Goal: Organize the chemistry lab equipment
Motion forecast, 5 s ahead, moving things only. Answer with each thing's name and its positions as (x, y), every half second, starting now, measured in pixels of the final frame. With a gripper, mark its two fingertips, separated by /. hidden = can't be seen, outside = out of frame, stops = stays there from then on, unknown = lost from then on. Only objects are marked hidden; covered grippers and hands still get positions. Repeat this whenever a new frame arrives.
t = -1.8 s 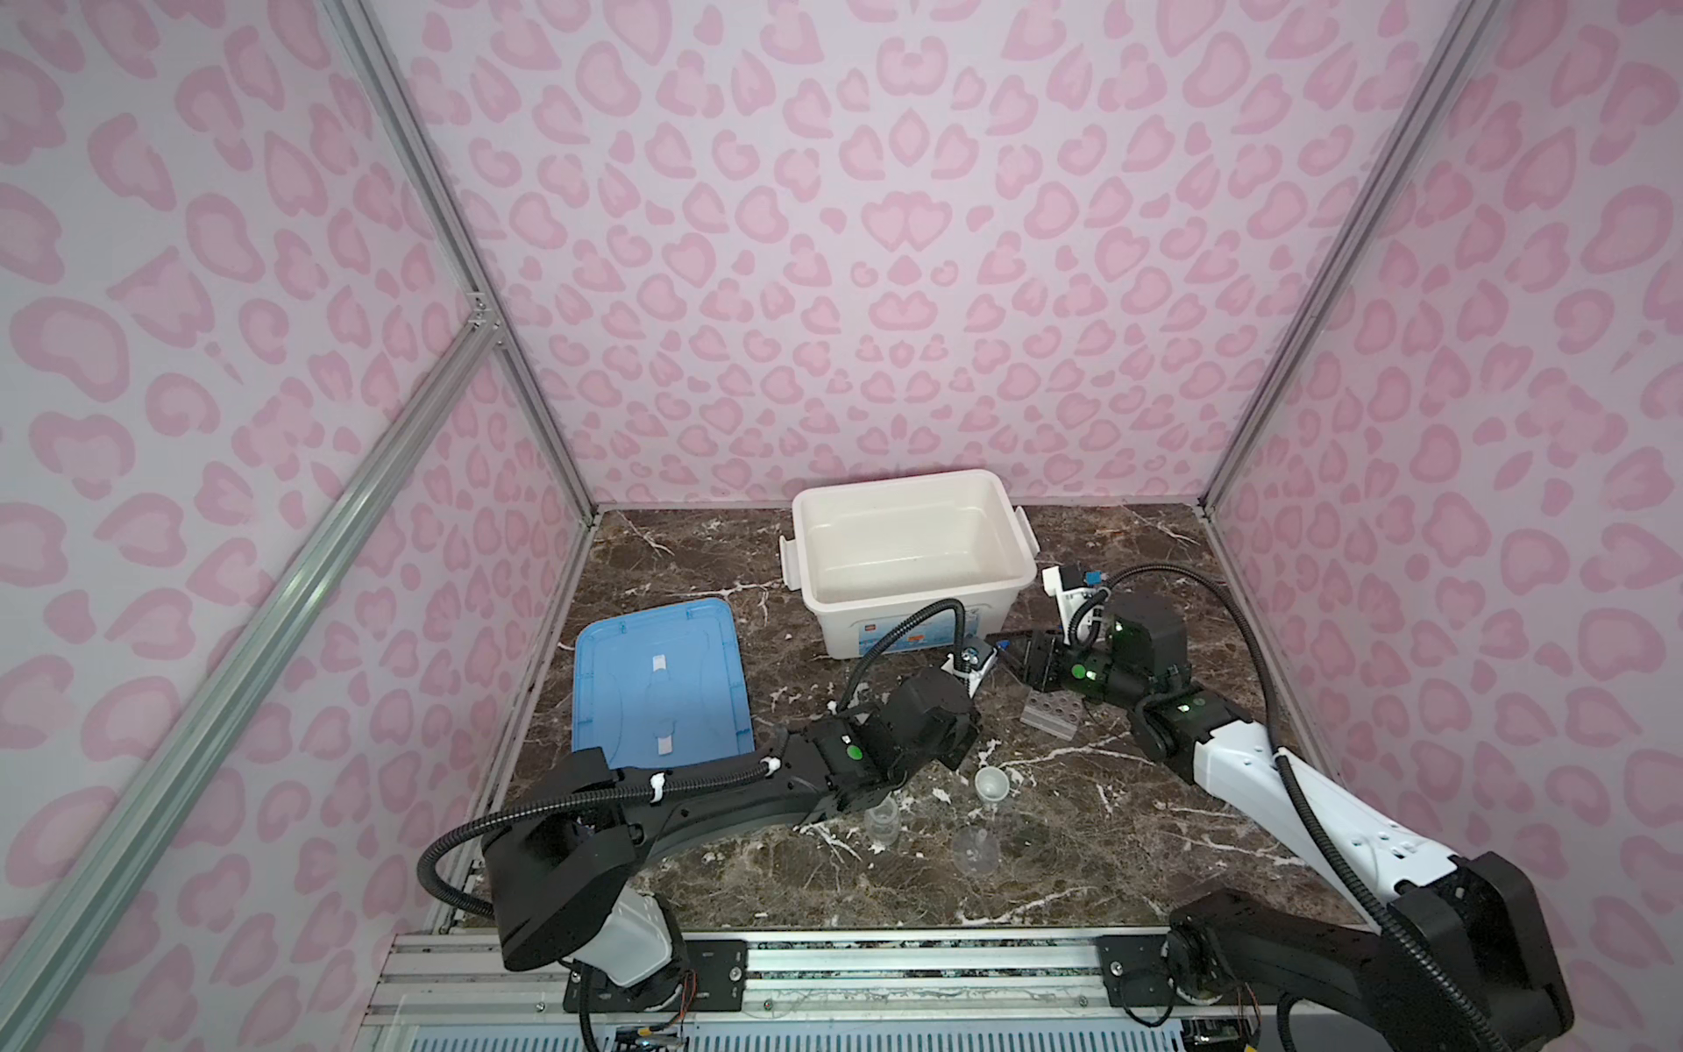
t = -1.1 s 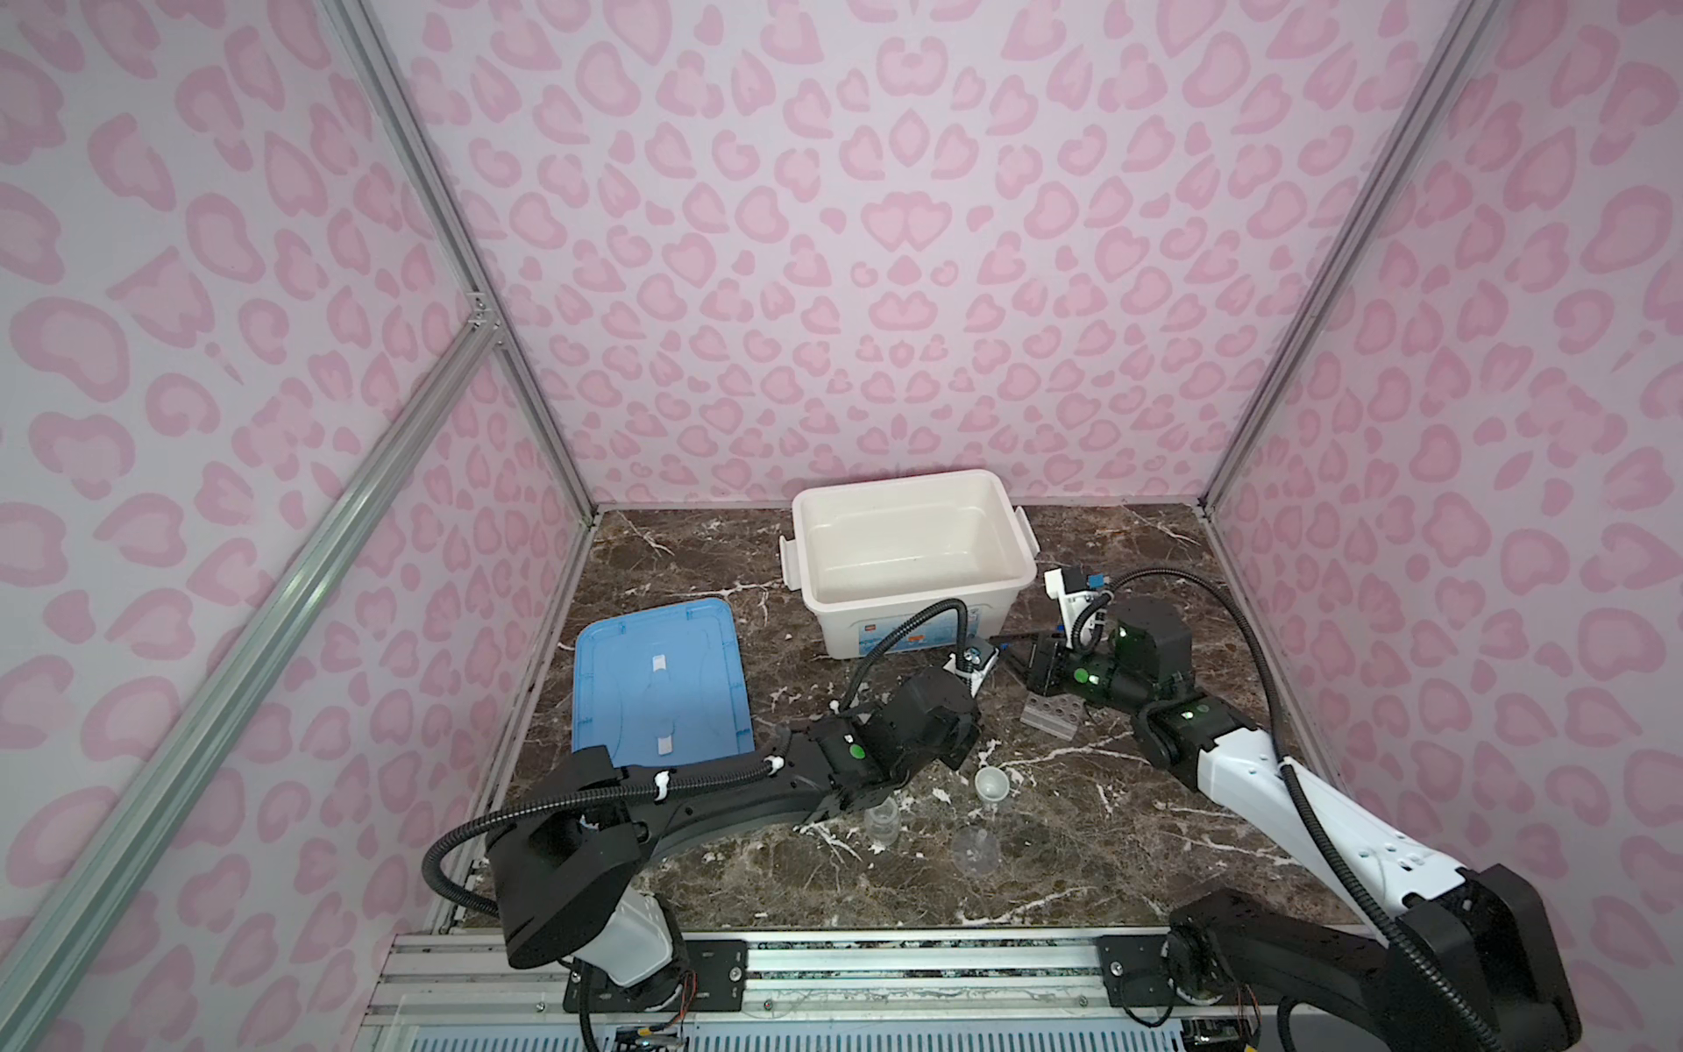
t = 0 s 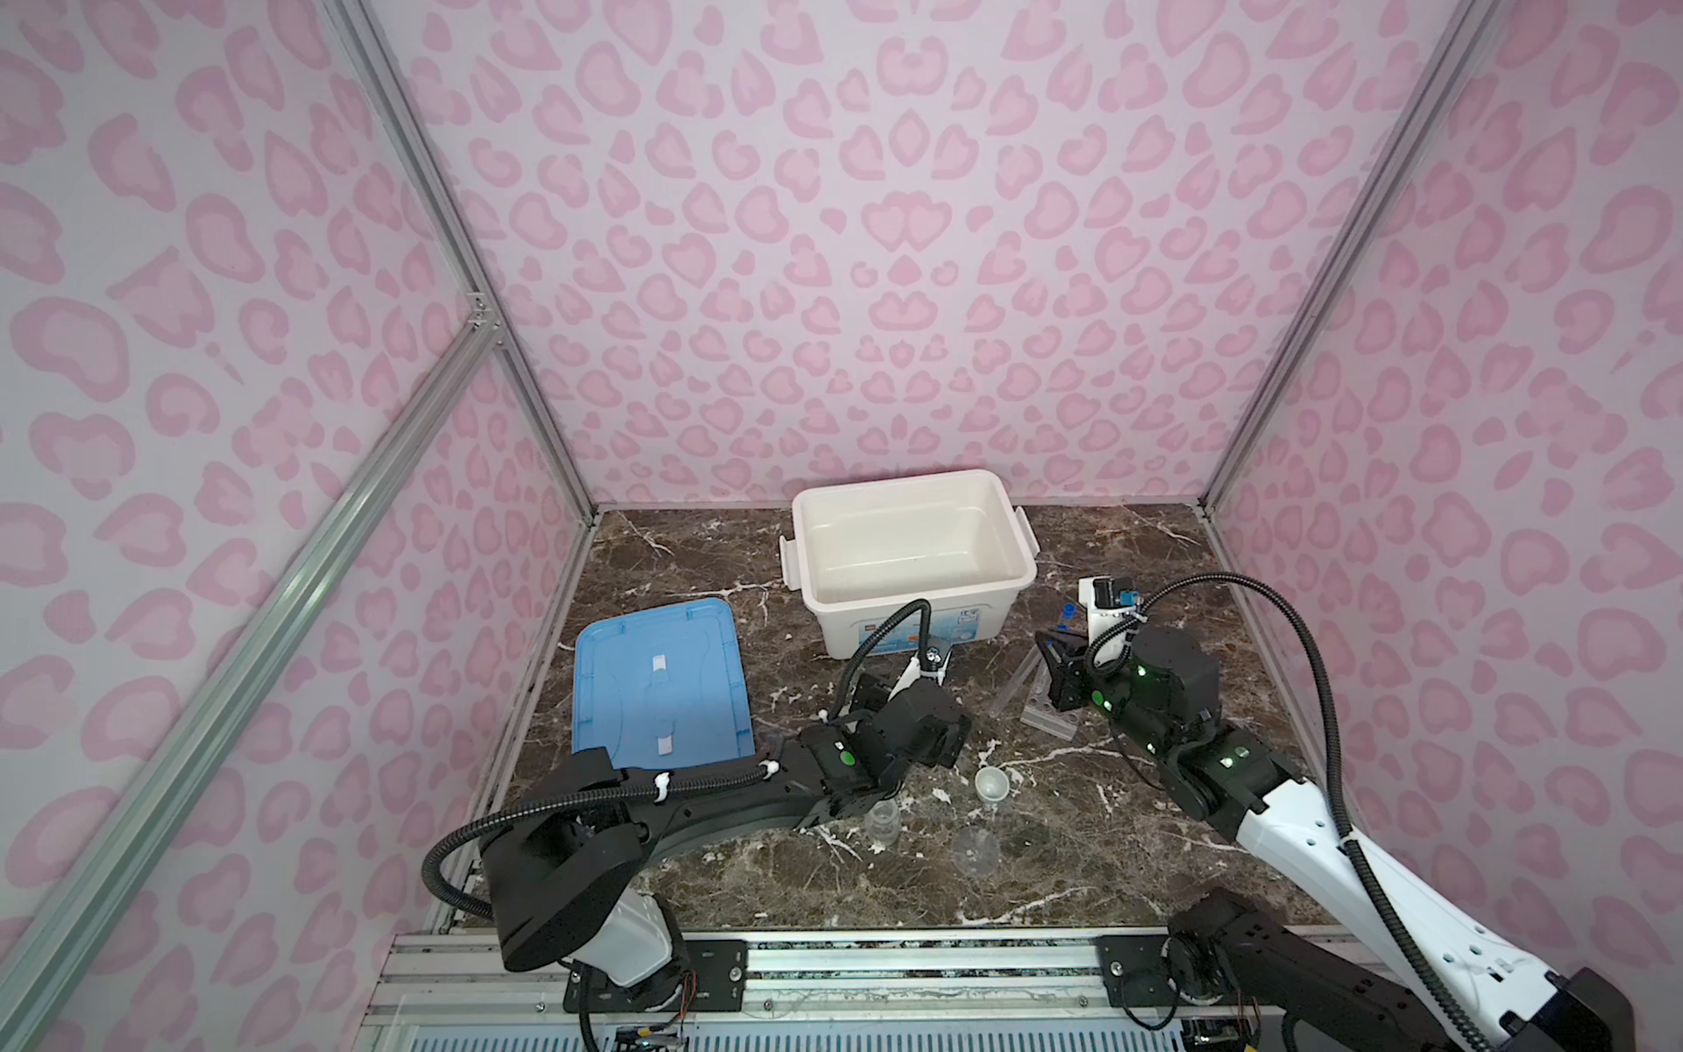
blue-capped test tube: (1020, 679) (1042, 665) stops
robot's left gripper: (892, 677)/(957, 708) (890, 683)/(954, 715) (890, 686)/(954, 718) (891, 687)/(954, 718) (891, 687)/(954, 718) (891, 688)/(954, 718) (891, 688)/(954, 719) (890, 689)/(953, 719) (891, 689)/(954, 720) (881, 695)/(945, 725) (861, 704)/(928, 731)
robot's right gripper: (1038, 634)/(1045, 633) (1057, 641)/(1065, 640) (1058, 639)/(1066, 638) (1059, 638)/(1067, 637) (1057, 640)/(1065, 639) (1052, 643)/(1060, 642) (1047, 646)/(1054, 645) (1046, 648)/(1054, 647) (1045, 649)/(1057, 647) (1036, 651)/(1070, 645) (1031, 645)/(1081, 636)

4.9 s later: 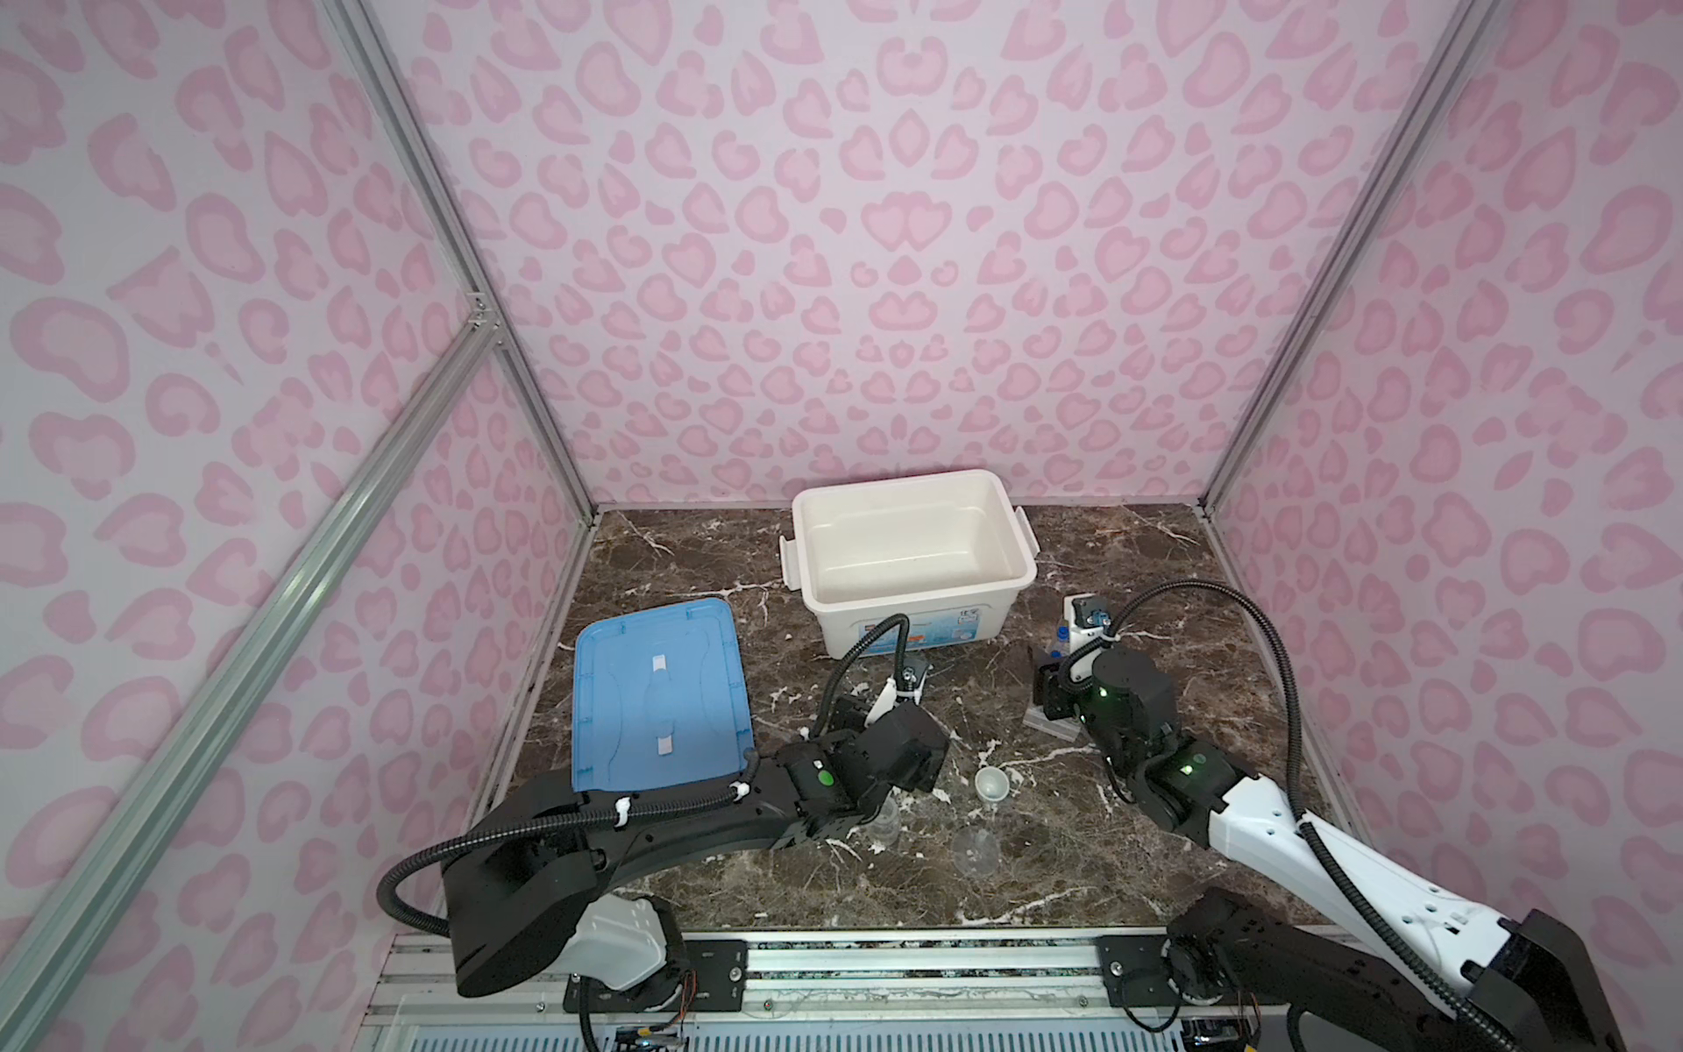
small glass beaker: (881, 821) (881, 821) hidden hidden hidden hidden hidden (891, 821) (908, 791) (917, 765) (918, 760)
robot's left gripper: (868, 702)/(934, 731) (843, 727)/(912, 755) (860, 777)/(907, 801) (870, 795)/(909, 816) (870, 802)/(904, 821) (871, 802)/(904, 821) (876, 803)/(900, 817) (883, 796)/(906, 810) (906, 754)/(928, 768) (906, 726)/(927, 741) (903, 722)/(935, 746)

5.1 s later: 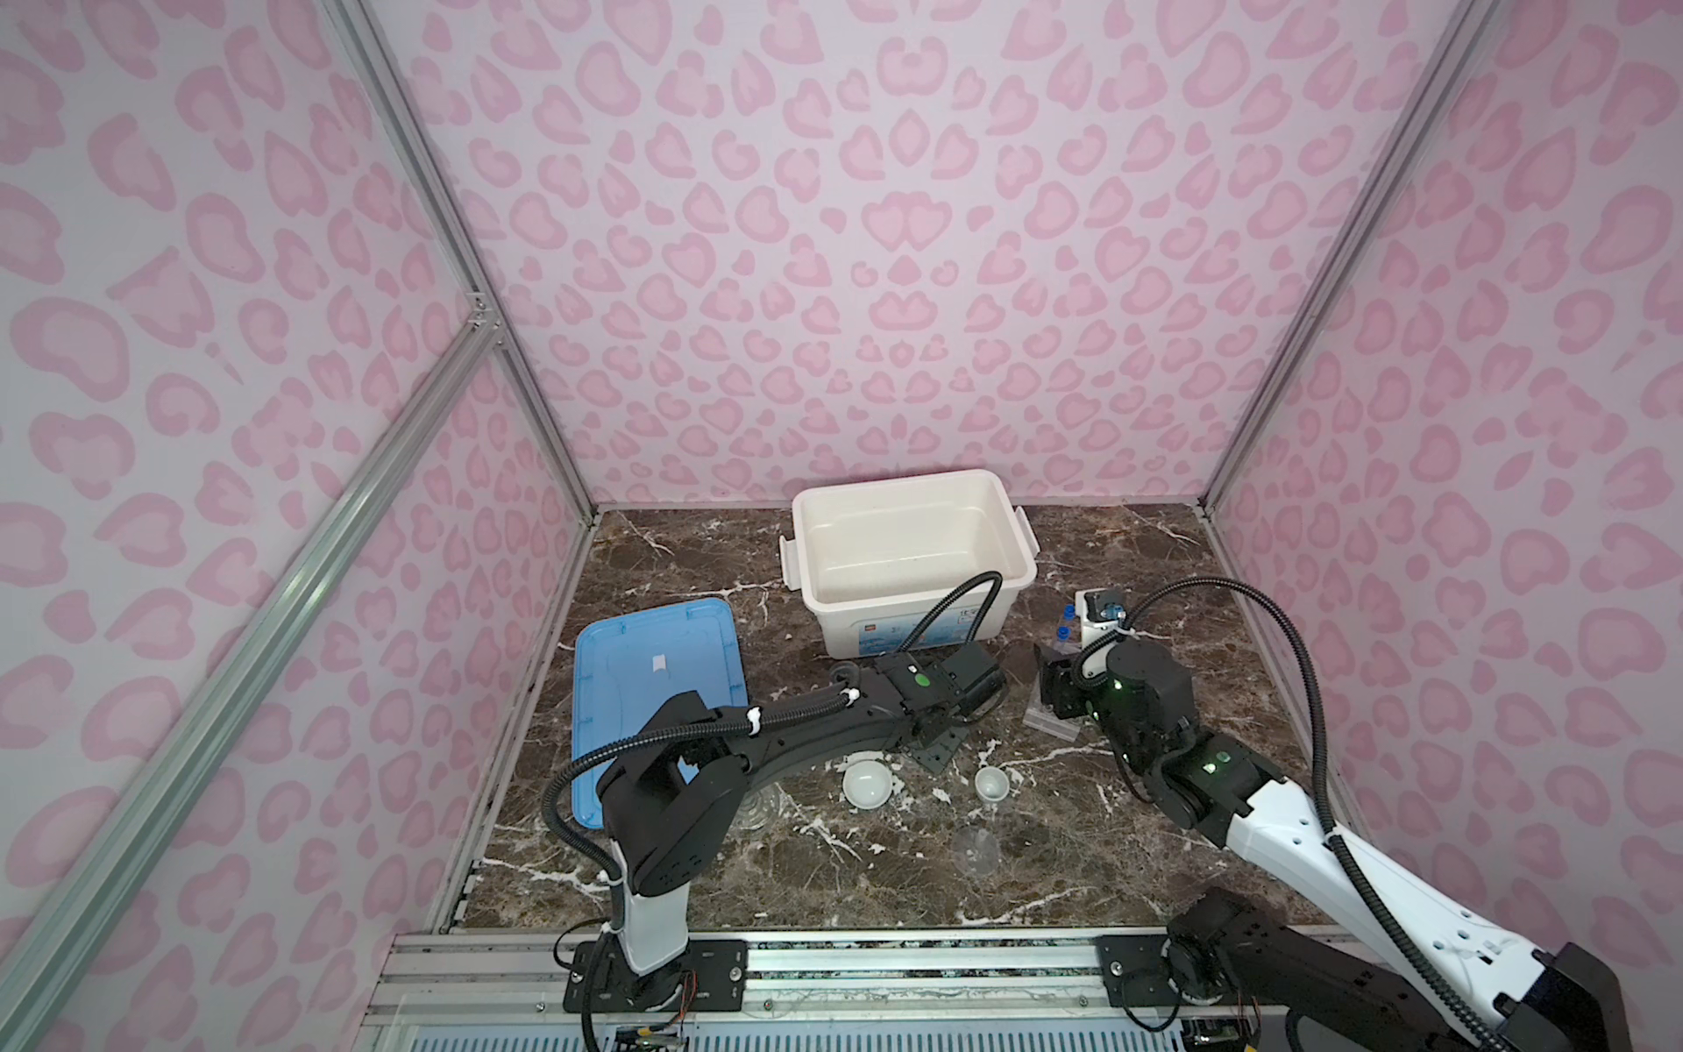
small glass beaker: (918, 760) (915, 758) (913, 755) (913, 755) (913, 755) (913, 755) (913, 755) (911, 748) (909, 736) (898, 694) (876, 639)
robot's left gripper: (903, 722)/(937, 748) (902, 719)/(940, 744) (903, 724)/(937, 742) (902, 725)/(934, 741) (907, 724)/(932, 737) (904, 724)/(933, 739) (906, 726)/(929, 739) (907, 723)/(928, 734) (909, 705)/(931, 716) (905, 654)/(927, 665) (870, 597)/(893, 606)
robot's right gripper: (1038, 645)/(1088, 637) (1040, 644)/(1090, 637) (1042, 644)/(1092, 637) (1042, 644)/(1093, 637) (1043, 644)/(1093, 637) (1046, 643)/(1096, 636) (1049, 644)/(1099, 638) (1049, 646)/(1099, 639) (1048, 646)/(1098, 640) (1041, 633)/(1091, 626) (1025, 610)/(1074, 602)

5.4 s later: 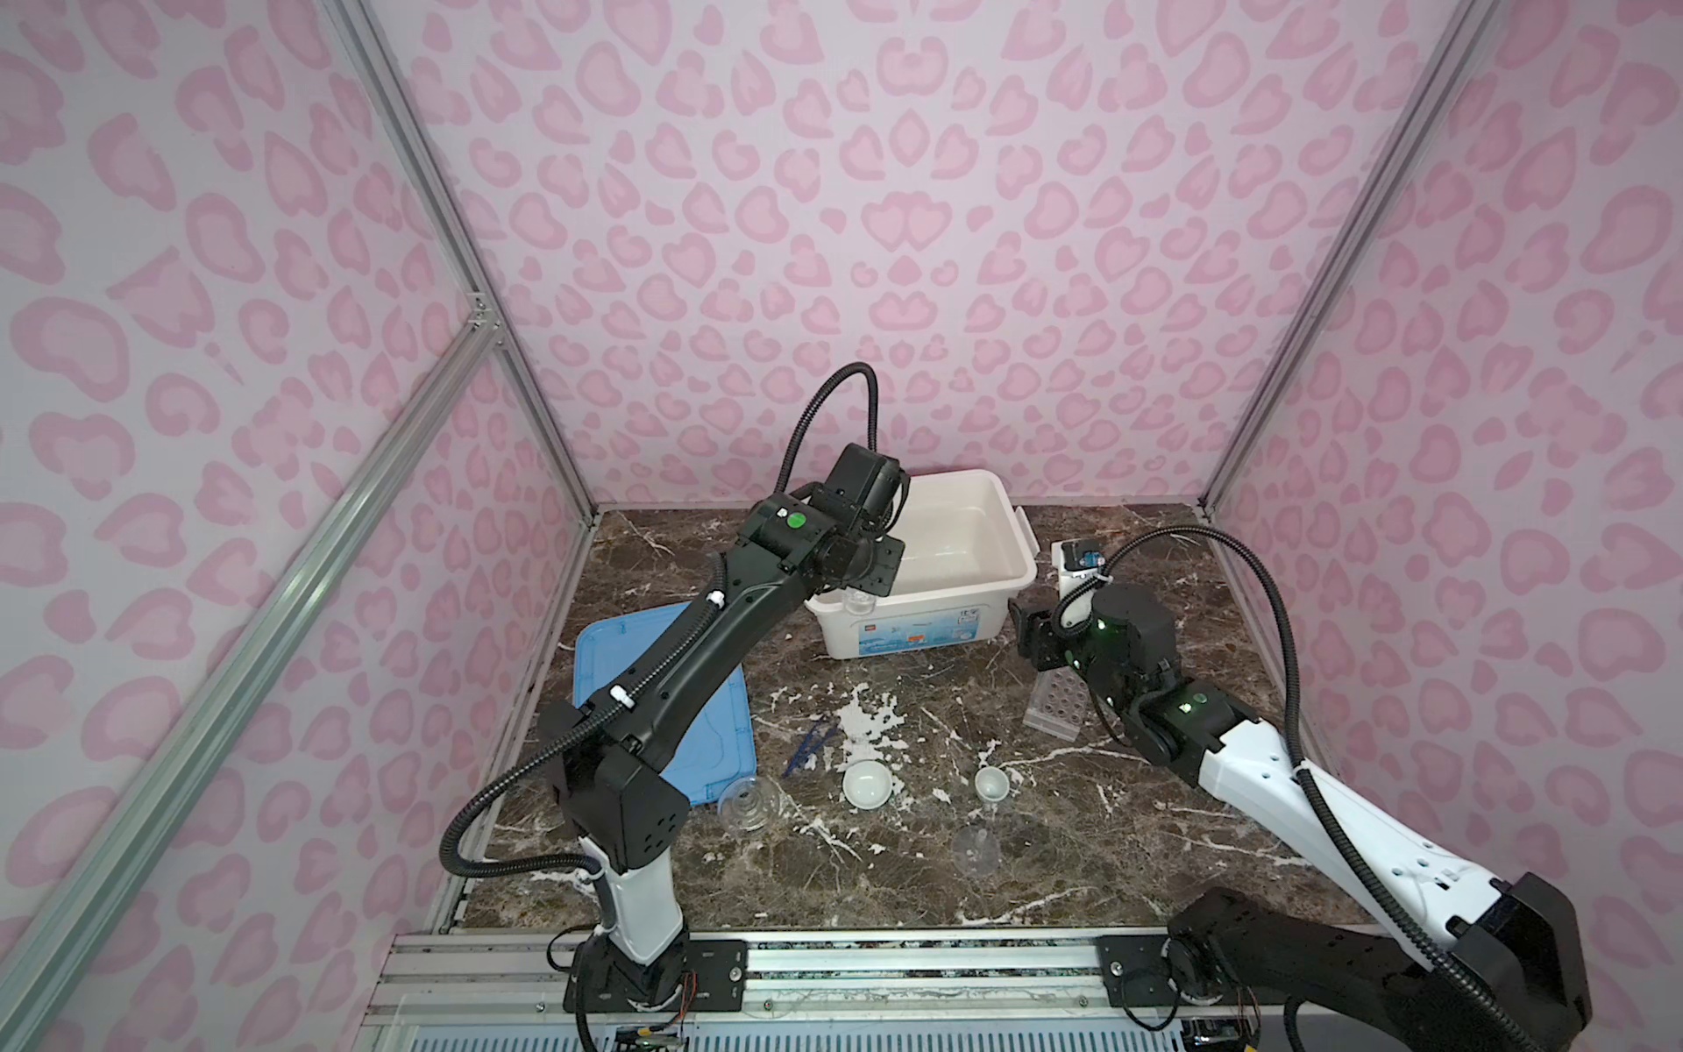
robot's left gripper: (858, 556)/(881, 563) (857, 526)/(878, 533) (861, 540)/(880, 545) (861, 554)/(880, 557) (858, 571)/(877, 574) (856, 579)/(875, 582) (854, 590)/(872, 593) (849, 594)/(876, 599) (845, 584)/(883, 592) (831, 552)/(892, 562) (807, 554)/(875, 566)
robot's right gripper: (1012, 601)/(1059, 592) (1000, 589)/(1047, 580) (991, 588)/(1037, 580) (985, 583)/(1030, 575) (984, 584)/(1029, 576) (984, 585)/(1029, 577) (984, 586)/(1028, 578) (984, 586)/(1028, 578) (984, 584)/(1028, 576) (985, 575)/(1034, 566) (996, 571)/(1051, 560)

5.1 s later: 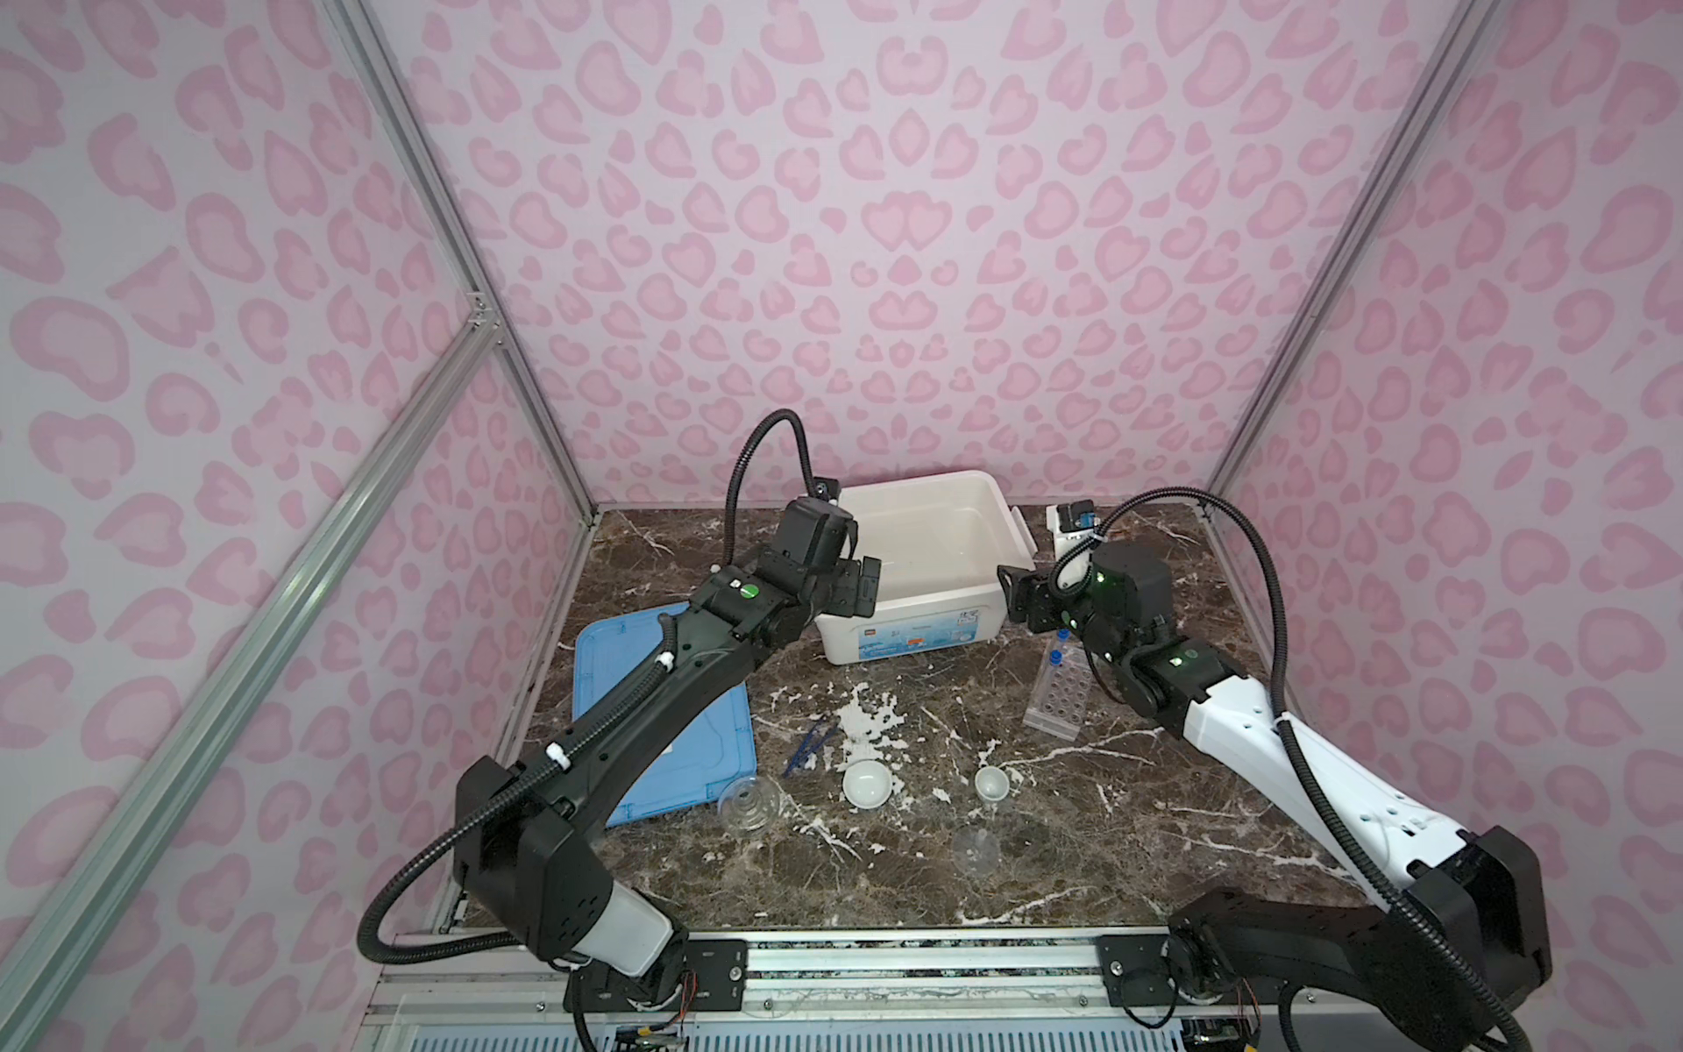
large glass beaker: (752, 805) (752, 805) (752, 805) (752, 805) (752, 805) (752, 805) (752, 804) (754, 796) (766, 763) (785, 713) (808, 645)
robot's left gripper: (795, 561)/(866, 572) (717, 684)/(793, 680) (709, 765)/(766, 752) (725, 785)/(763, 776) (728, 795)/(757, 788) (731, 797)/(753, 791) (733, 796)/(751, 792) (740, 786)/(758, 782) (758, 742)/(776, 739) (779, 685)/(797, 683) (800, 615)/(818, 614)

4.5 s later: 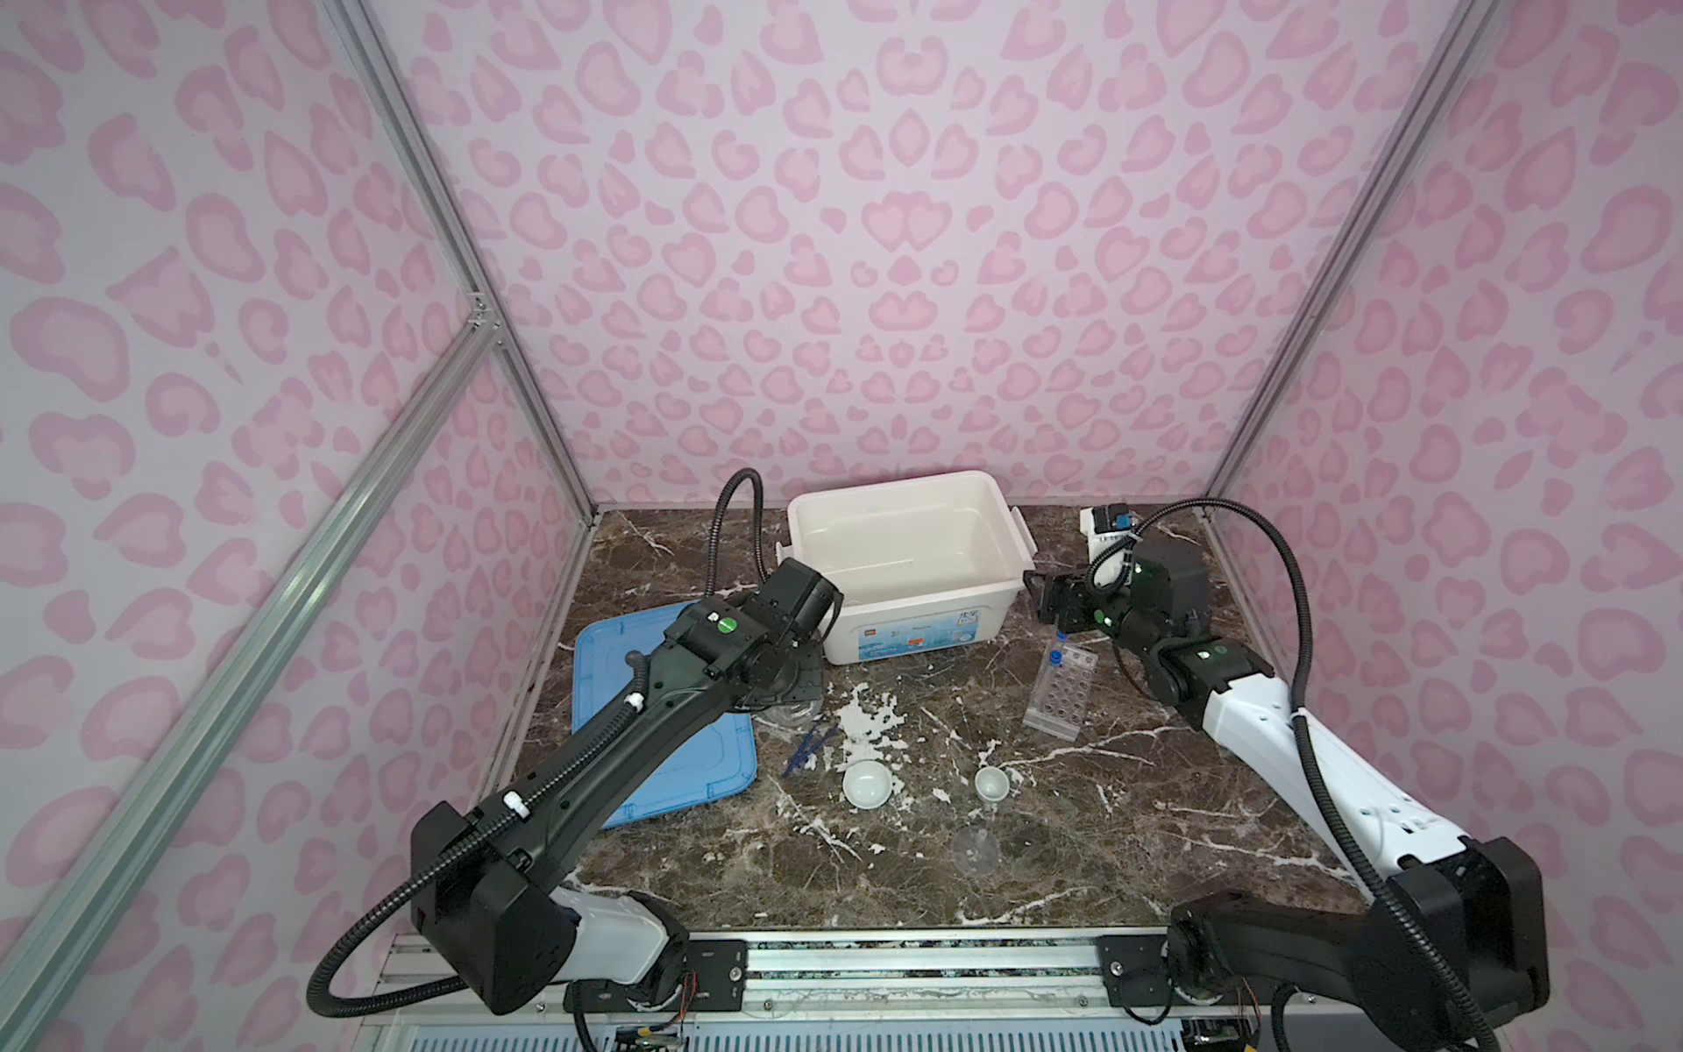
white plastic bin: (905, 565) (905, 565) (905, 565) (905, 565) (905, 565) (905, 565) (899, 567) (892, 568) (886, 578) (881, 589) (884, 594)
large glass beaker: (786, 710) (809, 640) (831, 578) (840, 546) (846, 551) (844, 558) (840, 562) (834, 567) (826, 583) (818, 601) (815, 618)
robot's left gripper: (780, 681)/(798, 679) (801, 611)/(820, 610) (823, 537)/(841, 537) (831, 513)/(846, 513) (836, 528)/(851, 529) (839, 536)/(853, 537) (835, 544)/(850, 546) (832, 541)/(846, 543) (822, 551)/(837, 553) (816, 575)/(831, 578) (813, 594)/(828, 597)
robot's right gripper: (1026, 575)/(1075, 568) (1016, 565)/(1062, 561) (1008, 560)/(1052, 556) (1003, 560)/(1045, 557) (976, 566)/(1016, 561) (1010, 543)/(1051, 541) (996, 547)/(1026, 543) (988, 560)/(1005, 556) (987, 569)/(1000, 565) (983, 578)/(996, 574) (982, 584)/(995, 579)

